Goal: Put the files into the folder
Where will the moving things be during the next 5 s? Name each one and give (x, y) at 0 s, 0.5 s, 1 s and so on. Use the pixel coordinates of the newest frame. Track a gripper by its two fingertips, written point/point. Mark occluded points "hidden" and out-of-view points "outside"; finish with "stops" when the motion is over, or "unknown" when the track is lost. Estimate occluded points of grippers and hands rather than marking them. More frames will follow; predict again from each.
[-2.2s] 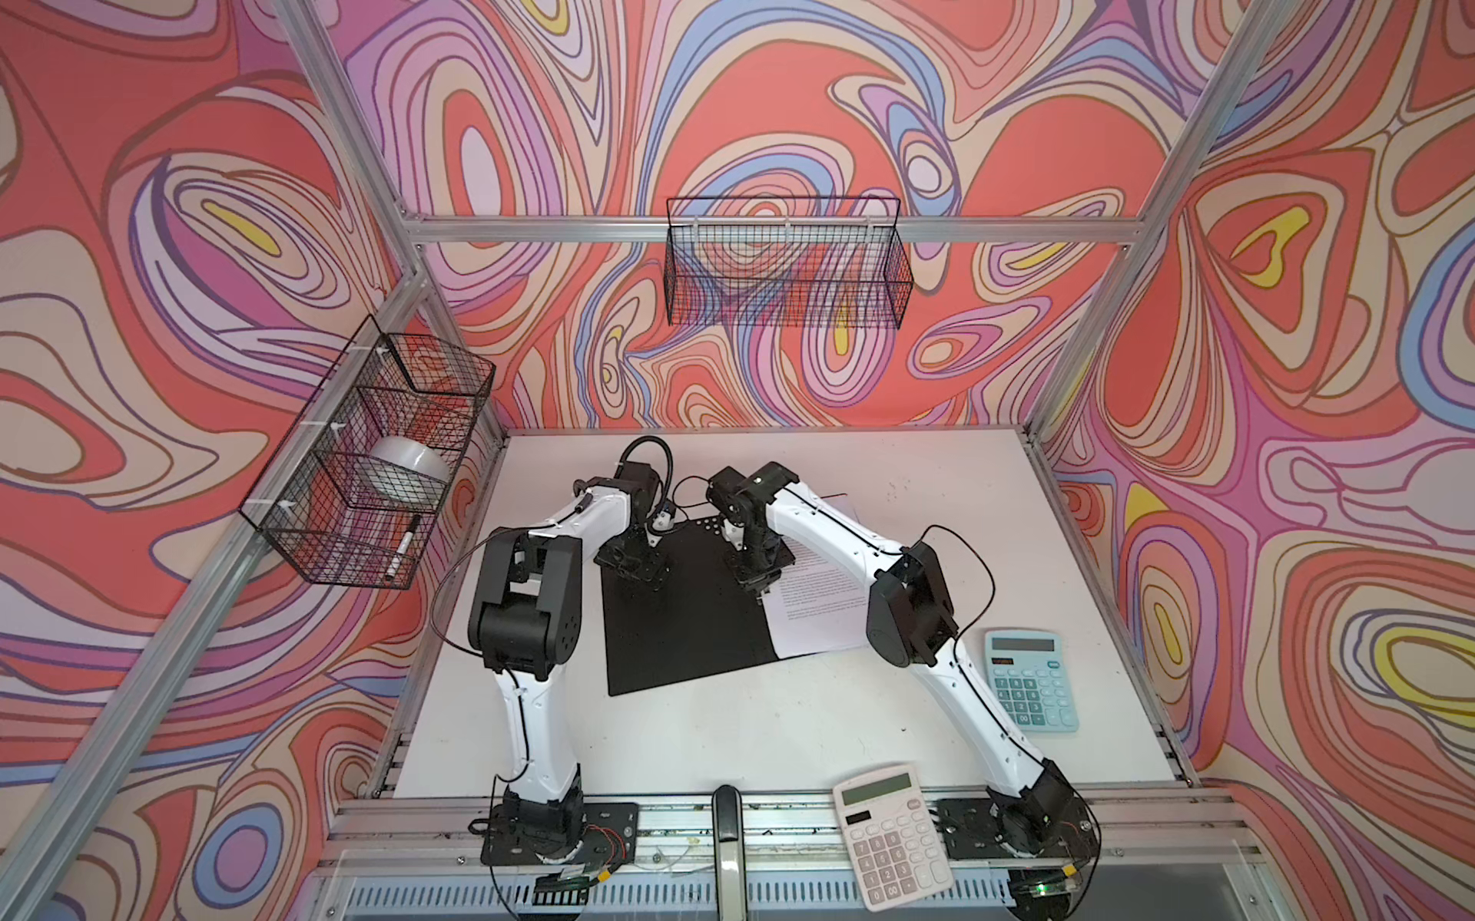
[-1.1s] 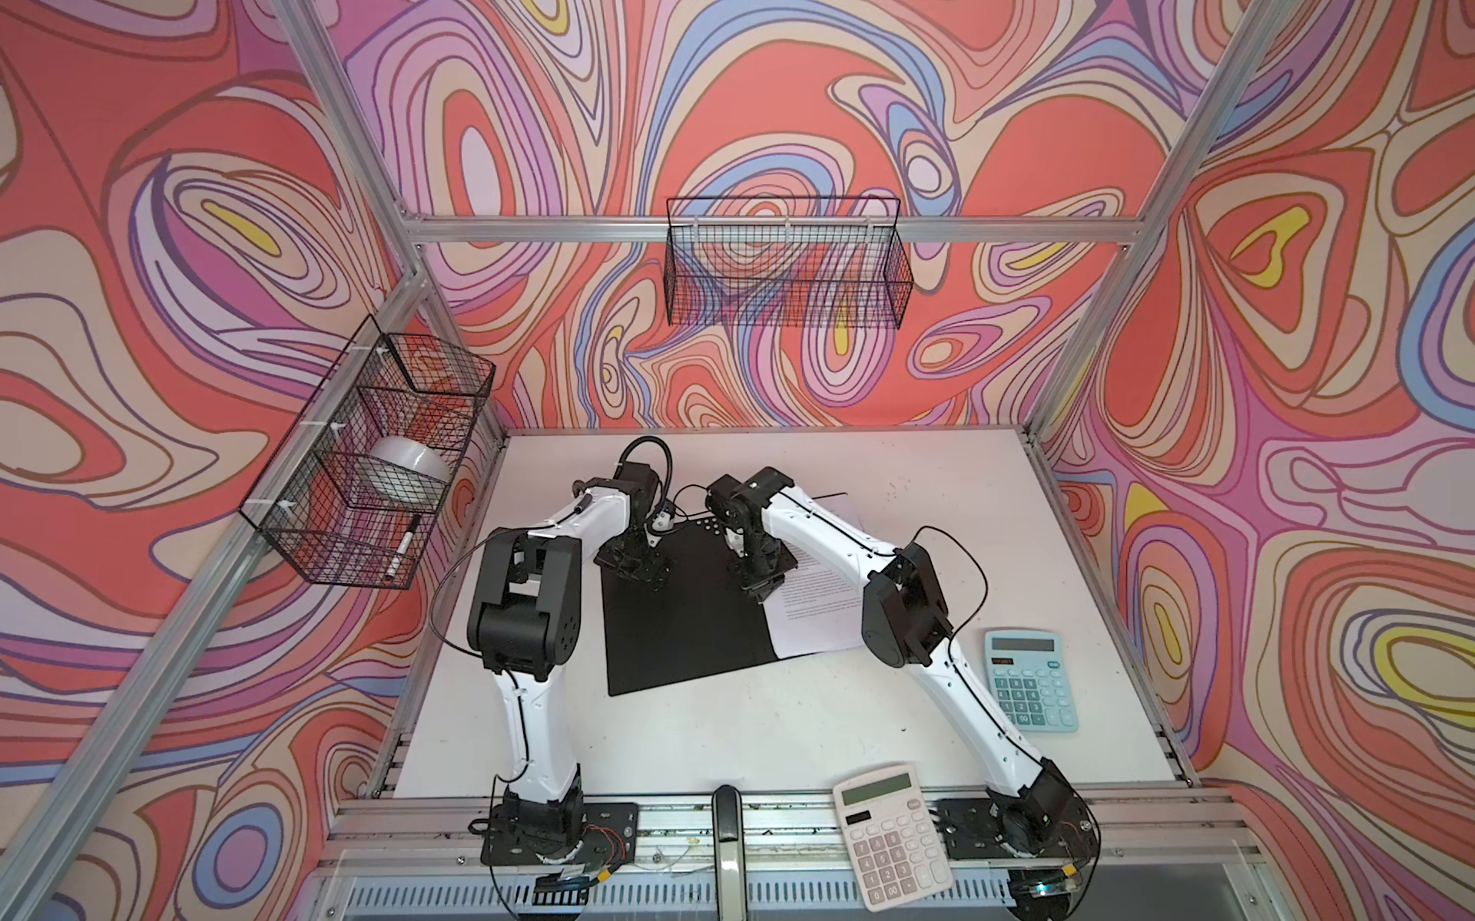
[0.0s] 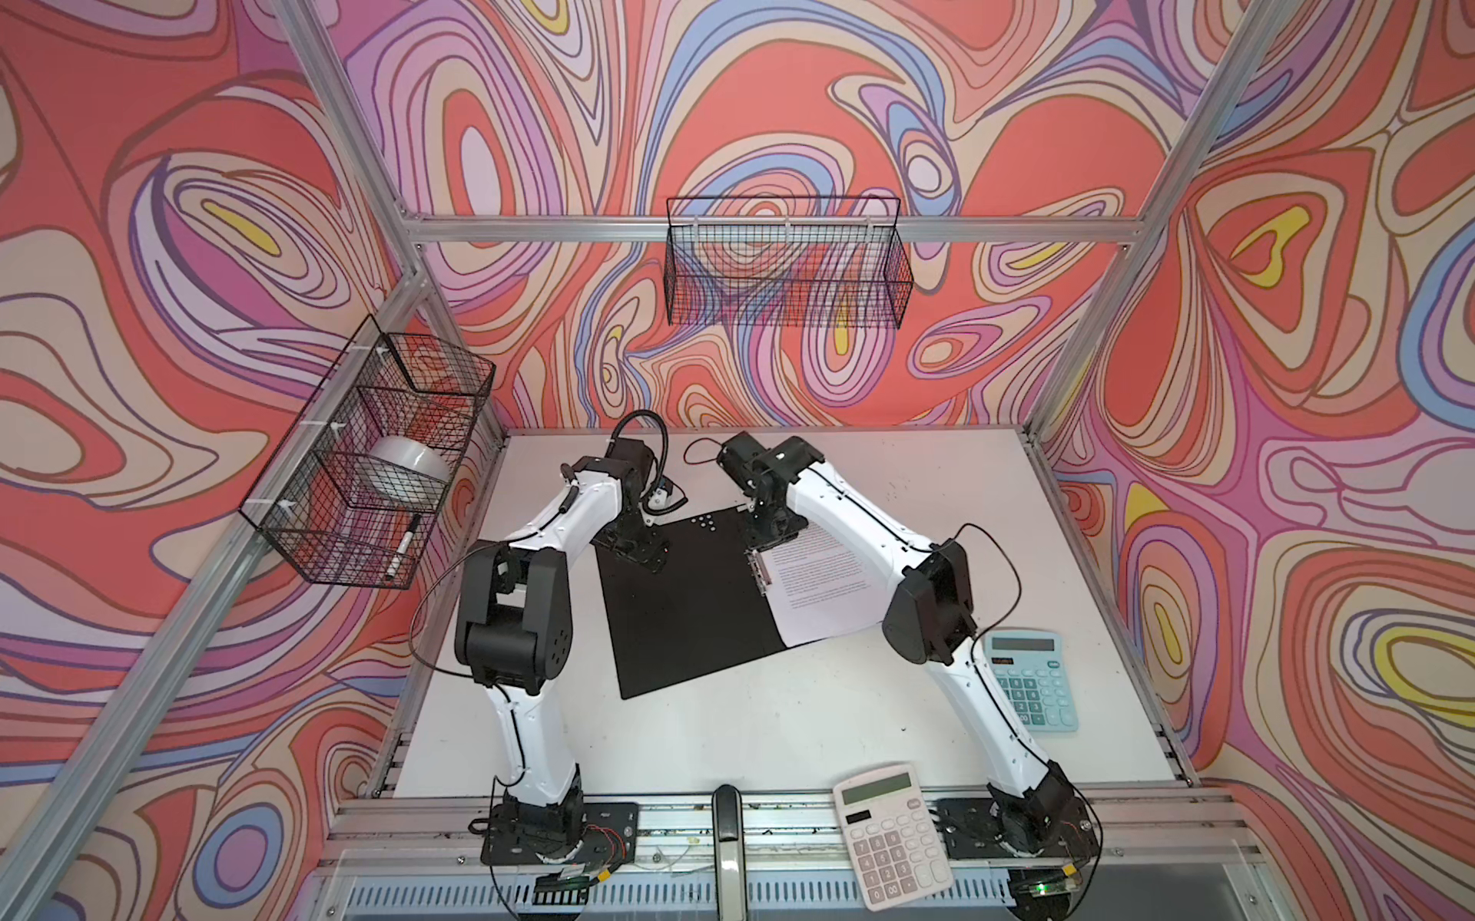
blue folder with black lining: (747, 585) (747, 585) (747, 585) (747, 585) (748, 585) (764, 580) (769, 580) stops
white printed sheets: (818, 564) (818, 564) (818, 564) (818, 564) (819, 564) (835, 564) (843, 567) stops
robot's left gripper: (618, 549)/(660, 569) (599, 604)/(653, 607) (596, 625)/(650, 617) (596, 627)/(650, 618) (609, 618)/(660, 606) (624, 605)/(670, 591) (630, 598)/(674, 581) (620, 593)/(667, 580) (625, 583)/(671, 569) (634, 584)/(675, 565) (638, 584)/(677, 562)
robot's right gripper: (765, 545)/(775, 540) (874, 496)/(890, 500) (882, 523)/(897, 529) (877, 522)/(891, 529) (877, 540)/(891, 546) (882, 564)/(897, 571) (891, 575)/(907, 581) (896, 536)/(914, 542) (886, 553)/(903, 559) stops

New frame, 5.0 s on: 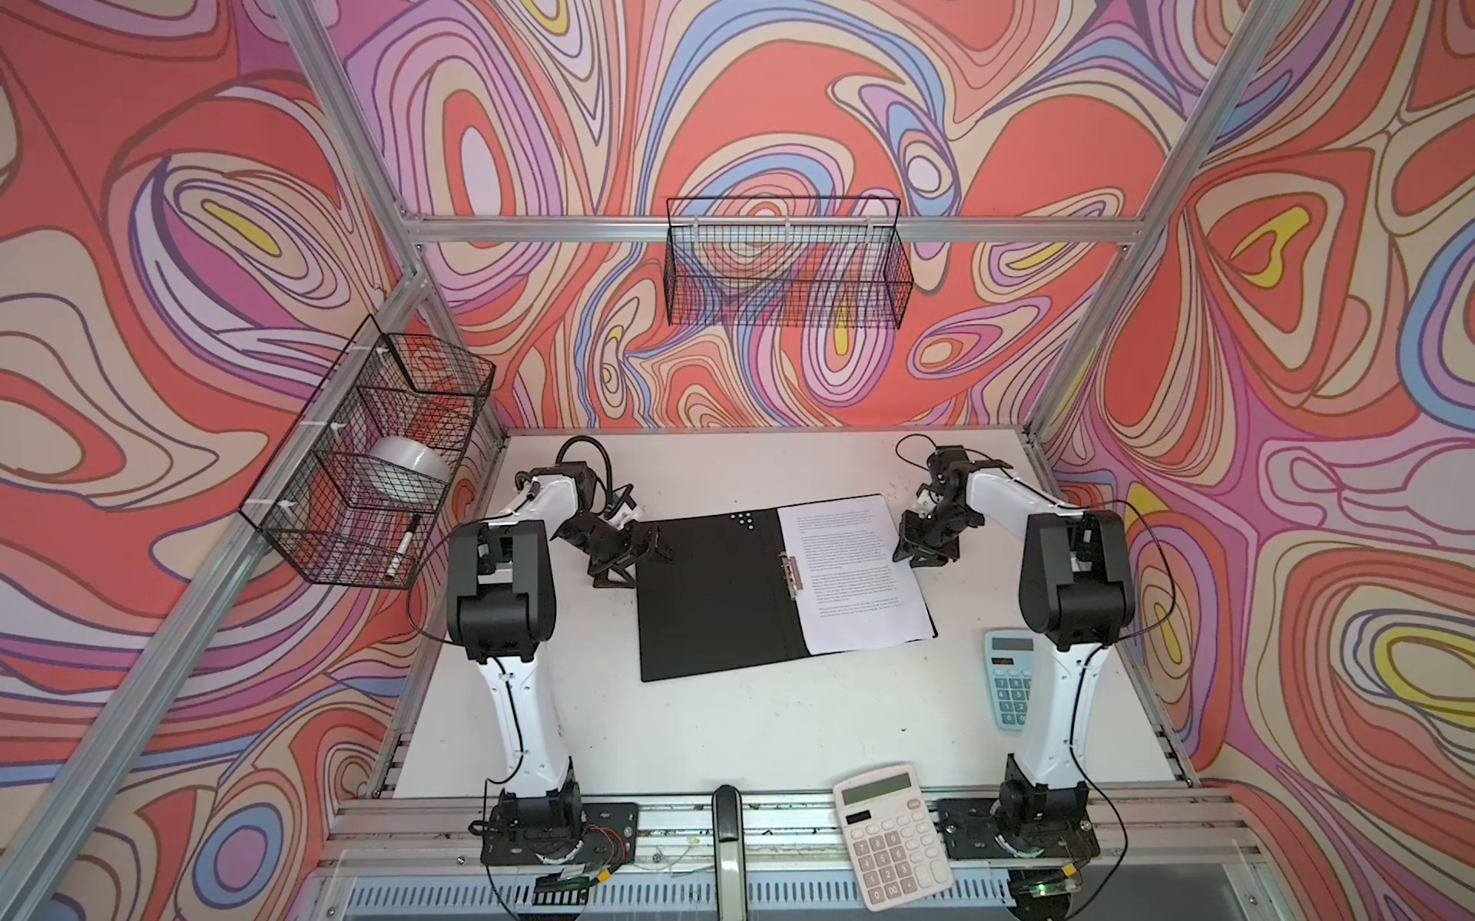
white printed sheets: (853, 573) (857, 573) (861, 573) (843, 577) (825, 581) (790, 589) (786, 592) (786, 592) (786, 592) (786, 592) hidden
robot's left gripper: (638, 584)/(677, 562) (643, 578)/(678, 556) (649, 567)/(679, 544) (679, 553)/(699, 527) (679, 549)/(697, 522) (677, 538)/(698, 517) (703, 513)/(726, 499) (727, 516)/(752, 501) (754, 513)/(782, 503) (726, 490)/(758, 484) (684, 535)/(724, 533)
robot's right gripper: (892, 560)/(909, 566) (897, 562)/(913, 567) (900, 562)/(916, 568) (884, 565)/(899, 571) (879, 566)/(893, 573) (837, 575)/(851, 581) (832, 573)/(849, 579) (838, 545)/(856, 550) (809, 543)/(823, 552) (811, 548)/(825, 557) (863, 558)/(883, 563)

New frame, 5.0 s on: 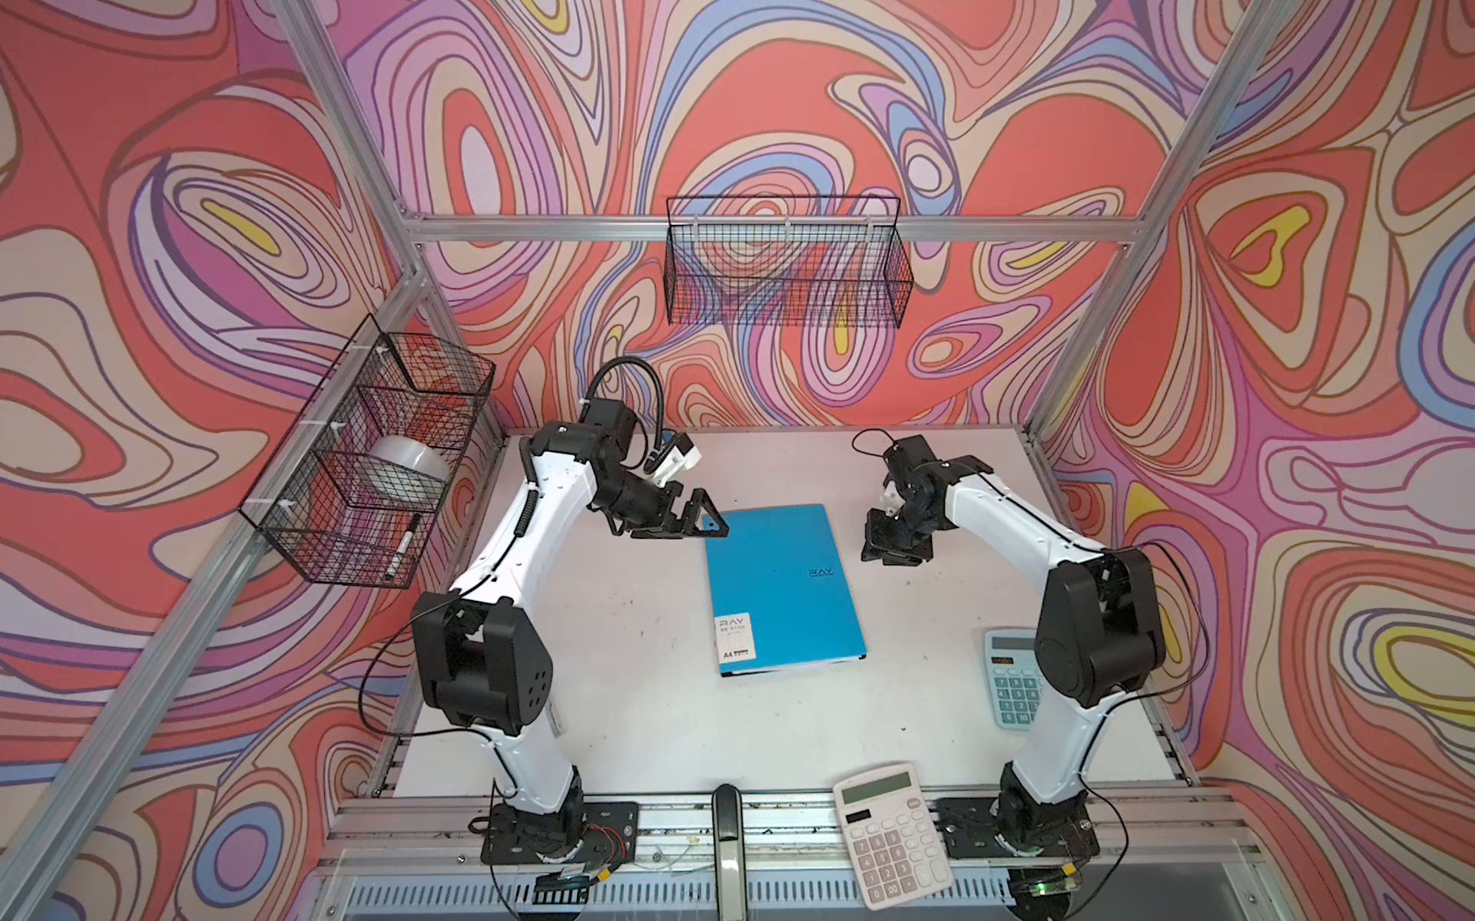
blue folder with black lining: (784, 587) (784, 587) (784, 587) (782, 589) (766, 586) (749, 583) stops
robot's left gripper: (684, 535)/(724, 533) (662, 542)/(708, 548) (652, 550)/(699, 561) (648, 557)/(696, 569) (645, 557)/(693, 571) (643, 548)/(692, 562) (625, 516)/(678, 531) (582, 508)/(640, 520) (550, 529)/(604, 523) (573, 560)/(625, 563) (576, 562)/(628, 566)
robot's right gripper: (863, 558)/(883, 563) (858, 562)/(877, 570) (848, 576)/(866, 585) (838, 595)/(856, 604) (812, 610)/(831, 618) (802, 600)/(821, 608) (812, 543)/(834, 546) (829, 499)/(881, 493) (905, 491)/(966, 496) (944, 521)/(1006, 532) (938, 545)/(997, 553)

